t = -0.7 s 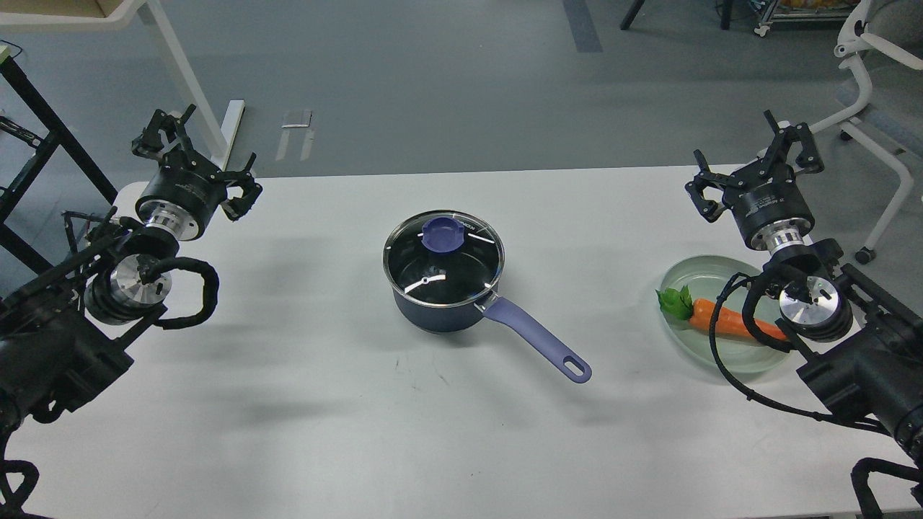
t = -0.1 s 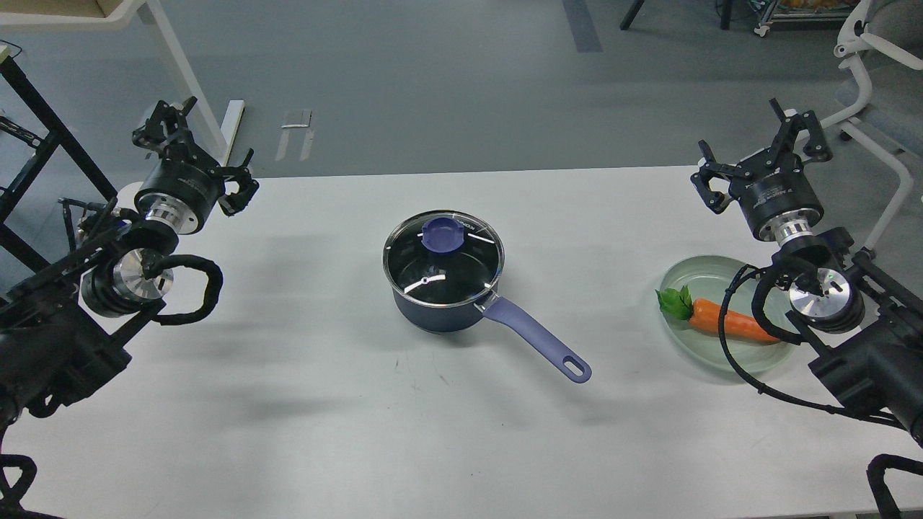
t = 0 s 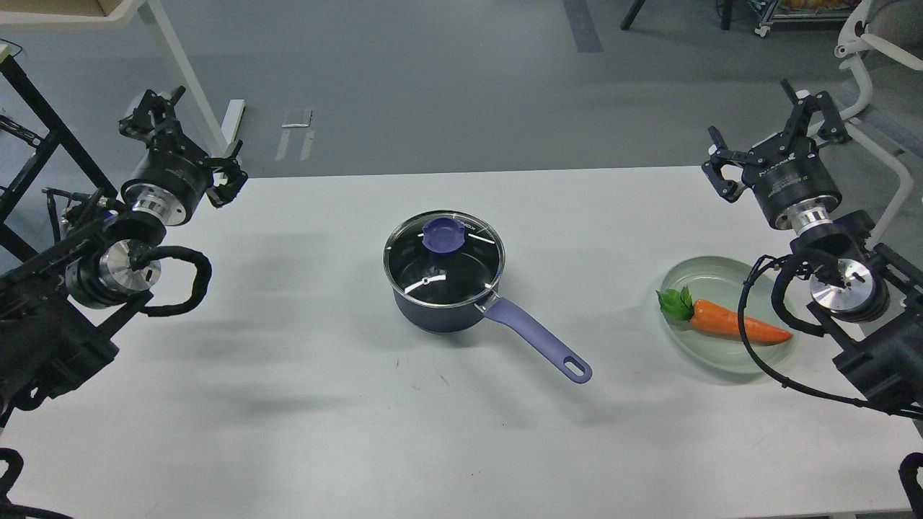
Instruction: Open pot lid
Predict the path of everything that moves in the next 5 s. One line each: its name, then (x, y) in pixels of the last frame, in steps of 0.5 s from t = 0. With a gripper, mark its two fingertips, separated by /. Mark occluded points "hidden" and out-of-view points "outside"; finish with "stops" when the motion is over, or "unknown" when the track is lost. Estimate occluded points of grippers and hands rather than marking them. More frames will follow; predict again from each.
robot's left gripper: (188, 96)/(241, 144) (174, 79)/(229, 128) (169, 89)/(221, 139) (169, 73)/(218, 127) (155, 63)/(207, 119) (146, 58)/(200, 114) (131, 49)/(186, 107) (129, 47)/(185, 105) outside/(242, 31) (461, 75)/(427, 89) (484, 233)/(449, 195)
robot's right gripper: (784, 87)/(716, 127) (788, 11)/(729, 76) (620, 13)/(635, 72) (511, 193)/(559, 191) (525, 318)/(555, 293) (524, 343)/(549, 321) (516, 350)/(534, 332) (523, 340)/(535, 329) stops

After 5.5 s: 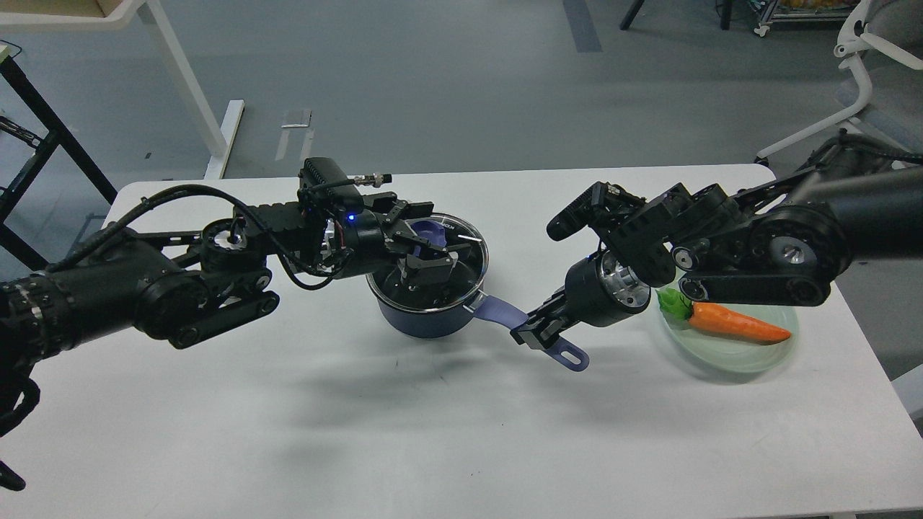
glass lid with purple knob: (427, 261) (425, 264) (424, 263) (356, 269) (263, 277) (189, 287) (196, 296) stops
robot's left gripper: (468, 251)/(434, 211) (458, 263)/(428, 226) (452, 249)/(435, 228) (430, 218)/(416, 201) (251, 226)/(233, 213) (207, 264)/(187, 253) (218, 283)/(187, 267) (216, 267)/(171, 248) (181, 150)/(136, 163) (159, 61)/(156, 113) (209, 18)/(241, 78)
robot's right gripper: (518, 332)/(527, 325) (518, 333)/(526, 326) (517, 335)/(526, 327) (516, 334)/(525, 326) (516, 333)/(525, 325) (515, 333)/(524, 324) (517, 332)/(526, 324) (514, 333)/(527, 321) (500, 334)/(534, 304) (503, 170)/(547, 171) outside/(653, 55)

